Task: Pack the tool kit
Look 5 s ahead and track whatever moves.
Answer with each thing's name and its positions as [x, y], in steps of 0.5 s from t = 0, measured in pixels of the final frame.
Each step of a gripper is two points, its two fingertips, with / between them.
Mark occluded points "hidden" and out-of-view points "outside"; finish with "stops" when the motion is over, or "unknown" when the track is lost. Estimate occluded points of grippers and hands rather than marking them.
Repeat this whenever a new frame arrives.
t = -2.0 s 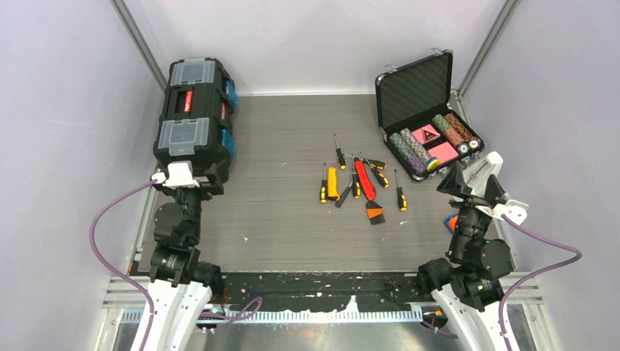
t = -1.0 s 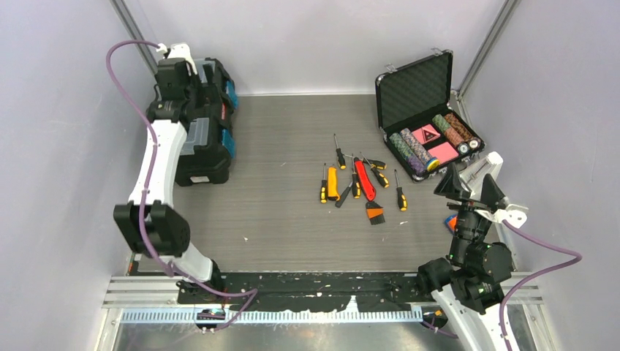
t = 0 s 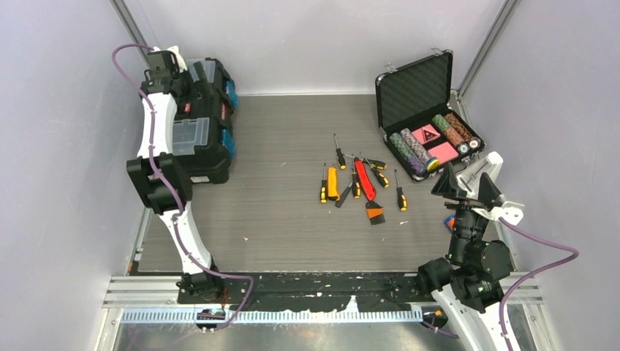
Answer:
black toolbox with blue latches: [196, 120] [247, 136] [273, 148] [277, 158] [277, 158] [274, 159] [272, 165] [272, 172] stops
robot's left gripper: [191, 102]/[215, 93] [239, 118]/[264, 118] [265, 141]/[290, 146] [254, 151]/[281, 154] [237, 150]/[261, 141] [243, 149]/[265, 140] [247, 145]/[270, 139] [236, 130]/[264, 127] [248, 138]/[277, 148] [265, 145]/[292, 157] [274, 147]/[300, 159]
robot's right gripper: [448, 162]/[482, 170] [447, 162]/[481, 171] [444, 163]/[478, 170] [392, 149]/[422, 147] [310, 151]/[327, 145] [288, 169]/[302, 162] [268, 220]/[277, 204] [308, 180]/[323, 170] [333, 149]/[343, 157] [328, 146]/[334, 157] [325, 150]/[329, 160]

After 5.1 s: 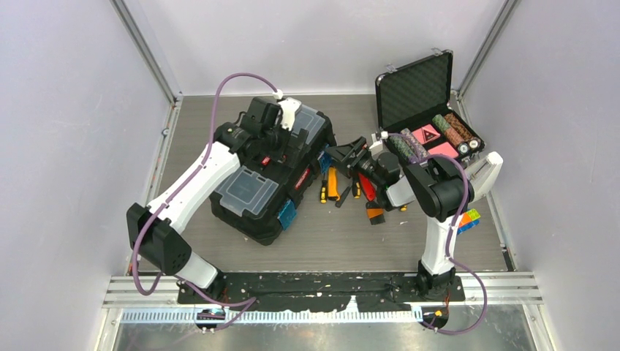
robot's left gripper: [274, 147]/[300, 159] [275, 149]/[302, 158] [274, 150]/[300, 157] [277, 149]/[299, 152] [277, 149]/[297, 151] [277, 149]/[297, 150] [272, 143]/[293, 143] [273, 143]/[294, 143] [274, 143]/[295, 142] [271, 138]/[292, 137] [271, 137]/[292, 136]
robot's right gripper: [325, 150]/[329, 160] [324, 150]/[327, 160] [323, 150]/[326, 161] [323, 153]/[326, 164] [324, 153]/[327, 165] [323, 148]/[324, 149] [329, 159]/[334, 170] [326, 157]/[331, 167] [323, 154]/[326, 163] [316, 142]/[320, 152] [311, 135]/[315, 146]

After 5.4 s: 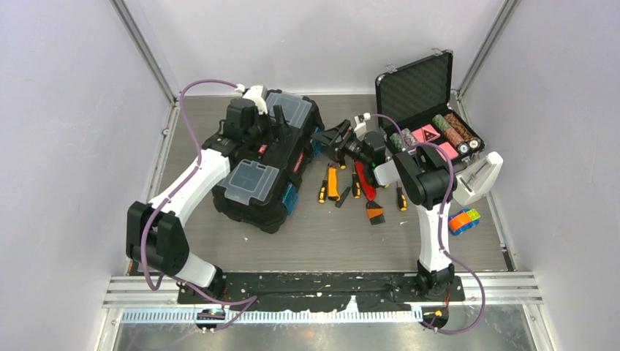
black toolbox with blue latches: [267, 161] [267, 161] [267, 161] [267, 161] [267, 161] [267, 161] [267, 161] [277, 166] [281, 168] [281, 168] [273, 166]
robot's left gripper: [271, 137]/[292, 136] [272, 137]/[293, 137] [272, 137]/[293, 137] [273, 137]/[293, 137] [270, 134]/[295, 133] [245, 149]/[273, 148] [232, 161]/[257, 155] [245, 178]/[268, 173] [238, 152]/[264, 147] [247, 152]/[268, 149] [246, 150]/[257, 146]
robot's right gripper: [310, 135]/[315, 146] [310, 135]/[316, 147] [310, 135]/[315, 147] [310, 136]/[320, 147] [310, 131]/[319, 136] [316, 142]/[325, 147] [317, 152]/[326, 157] [316, 156]/[324, 161] [317, 161]/[326, 165] stops

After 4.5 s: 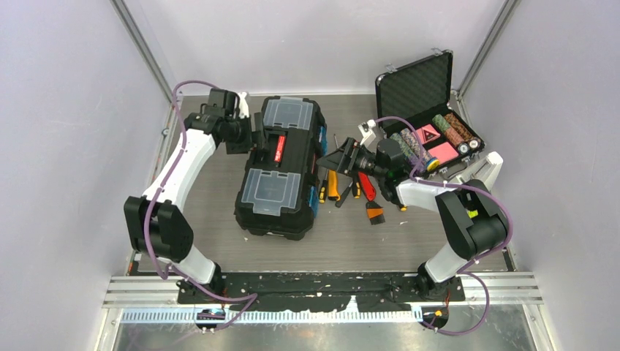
black toolbox with blue latches: [281, 168] [272, 166] [265, 164] [263, 163] [263, 163] [261, 163] [260, 163] [260, 162] [270, 164] [280, 166] [279, 166]
robot's left gripper: [248, 151]/[268, 148] [244, 150]/[255, 146] [234, 152]/[243, 146] [233, 152]/[242, 146] [233, 152]/[242, 146] [230, 153]/[239, 148] [225, 152]/[235, 149] [227, 152]/[237, 148] [233, 156]/[241, 151] [248, 170]/[248, 170] [231, 179]/[241, 172]
robot's right gripper: [317, 162]/[326, 165] [317, 162]/[326, 166] [311, 162]/[320, 167] [304, 177]/[310, 183] [301, 186]/[302, 194] [301, 189]/[301, 191] [302, 189]/[302, 189] [300, 184]/[300, 189] [294, 178]/[293, 182] [288, 172]/[289, 175] [286, 173]/[289, 175]

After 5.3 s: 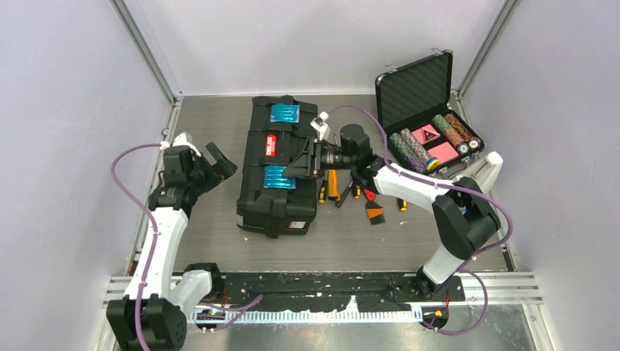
black toolbox with blue latches: [278, 166] [279, 166] [282, 165] [285, 164] [288, 162] stops
robot's left gripper: [213, 181]/[235, 166] [242, 182]/[262, 173] [247, 180]/[262, 175] [252, 177]/[266, 171] [254, 173]/[267, 167] [254, 172]/[267, 166] [256, 172]/[269, 166] [255, 175]/[268, 168] [248, 176]/[259, 170] [251, 179]/[259, 175] [254, 177]/[262, 174]
robot's right gripper: [284, 172]/[288, 174] [286, 172]/[291, 173] [295, 176]/[301, 177] [295, 175]/[298, 176] [294, 173]/[294, 174] [295, 173]/[295, 174] [297, 177]/[297, 177] [298, 182]/[299, 180] [302, 173]/[304, 166] [284, 177]/[291, 172] [288, 179]/[298, 175]

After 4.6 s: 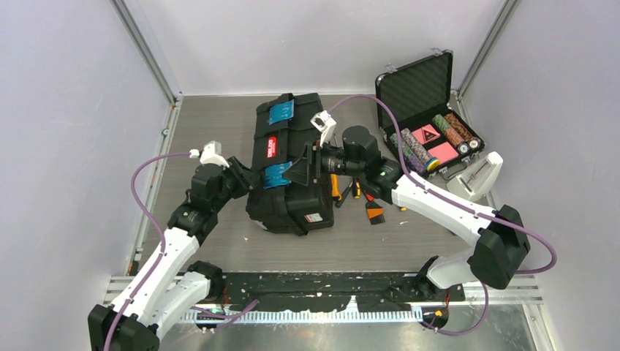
robot's left gripper: [252, 179]/[260, 175] [254, 176]/[263, 173] [256, 174]/[264, 171] [256, 172]/[264, 169] [249, 177]/[260, 172] [234, 166]/[256, 156] [249, 136]/[267, 129] [254, 139]/[268, 133] stops
robot's right gripper: [283, 176]/[291, 171] [287, 178]/[296, 174] [285, 176]/[291, 172] [277, 177]/[280, 171] [273, 173]/[278, 165] [305, 121]/[317, 114] [297, 113]/[309, 109] [289, 112]/[299, 108] [289, 111]/[296, 106] [286, 107]/[289, 101] [294, 110]/[304, 106]

